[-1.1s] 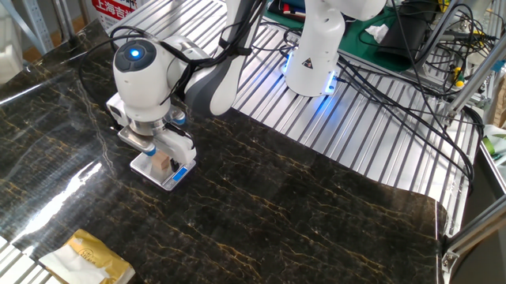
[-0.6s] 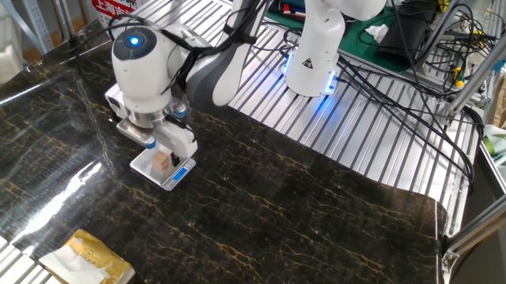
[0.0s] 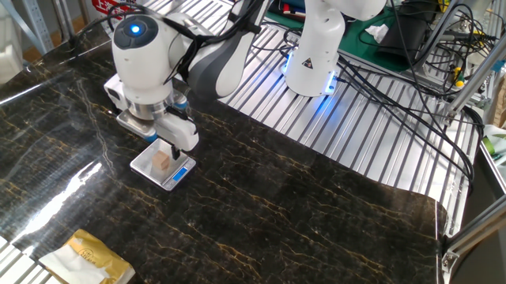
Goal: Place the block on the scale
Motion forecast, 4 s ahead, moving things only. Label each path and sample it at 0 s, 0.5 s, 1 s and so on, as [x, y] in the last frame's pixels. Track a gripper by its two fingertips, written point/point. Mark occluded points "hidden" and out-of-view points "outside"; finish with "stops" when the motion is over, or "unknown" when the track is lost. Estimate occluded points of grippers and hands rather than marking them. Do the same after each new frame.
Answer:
gripper: [146, 139]/[174, 155] [148, 136]/[176, 153] [149, 136]/[177, 153] [149, 136]/[177, 153] [147, 129]/[175, 146] [147, 129]/[175, 146] [147, 129]/[175, 146] [161, 137]/[161, 137] [163, 129]/[163, 129]

